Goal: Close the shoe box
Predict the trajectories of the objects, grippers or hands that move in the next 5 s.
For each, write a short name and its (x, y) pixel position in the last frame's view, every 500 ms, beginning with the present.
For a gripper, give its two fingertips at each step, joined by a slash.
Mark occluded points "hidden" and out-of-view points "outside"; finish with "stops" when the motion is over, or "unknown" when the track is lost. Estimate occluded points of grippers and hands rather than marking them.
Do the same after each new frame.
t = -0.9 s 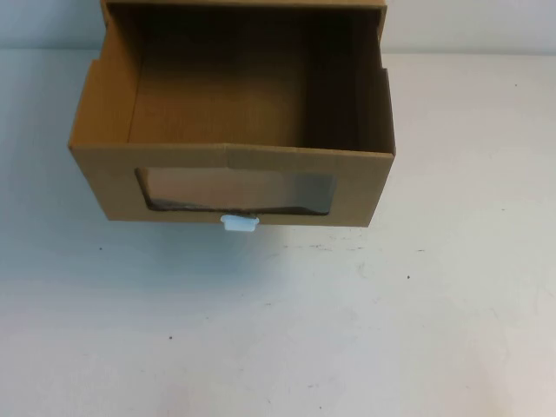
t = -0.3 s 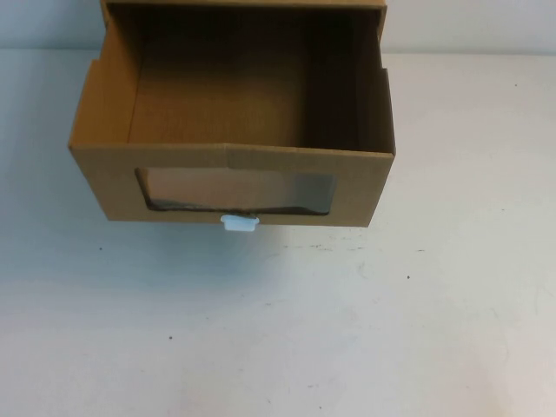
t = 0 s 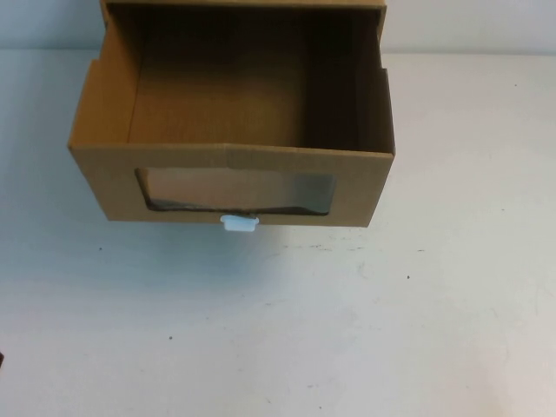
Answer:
brown cardboard shoe box drawer: (236, 116) (236, 116) (236, 116) (237, 117) (237, 117) (237, 117) (237, 117) (237, 117) (238, 111) (240, 94) (243, 88)
right gripper: outside outside outside outside outside outside outside outside (226, 204)/(223, 187) (220, 143)/(218, 127) (208, 112)/(207, 97)

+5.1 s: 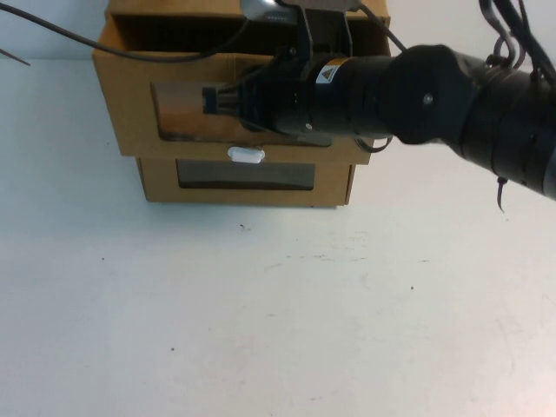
brown cardboard shoe box drawer: (243, 88) (247, 83) (247, 74) (247, 64) (248, 56) stops
right gripper: (205, 108)/(204, 93) (217, 73)/(217, 58) (223, 50)/(222, 38) (228, 26)/(227, 17) (248, 8)/(246, 1) (417, 129)/(413, 104) outside (514, 415)/(522, 413) (517, 413)/(525, 409) (520, 408)/(528, 404) outside

